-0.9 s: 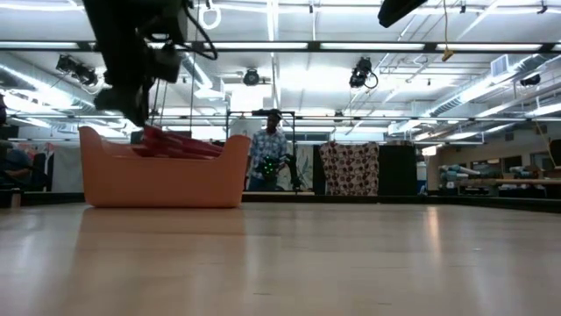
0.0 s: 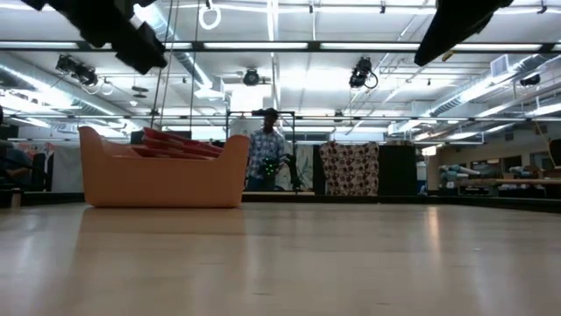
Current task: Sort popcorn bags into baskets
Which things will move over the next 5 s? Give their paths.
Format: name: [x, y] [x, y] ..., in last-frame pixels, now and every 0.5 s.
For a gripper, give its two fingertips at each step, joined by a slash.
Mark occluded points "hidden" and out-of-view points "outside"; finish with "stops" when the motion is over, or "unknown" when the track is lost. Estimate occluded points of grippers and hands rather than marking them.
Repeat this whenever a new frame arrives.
robot's left gripper: [165, 68]/[152, 56] [154, 32]/[136, 13] [138, 27]/[117, 8] [136, 23]/[116, 5] [139, 35]/[121, 18] [127, 28]/[110, 15] [118, 57]/[102, 47] [113, 65]/[97, 57] [115, 65]/[100, 57] [120, 68]/[107, 56] [120, 68]/[107, 56]
robot's right gripper: [421, 63]/[420, 66] [415, 69]/[414, 75] [432, 68]/[431, 72] [444, 33]/[441, 39] [465, 5]/[460, 13] outside [476, 5]/[469, 12] outside [483, 67]/[477, 71] [488, 82]/[481, 86] [487, 81]/[481, 85]

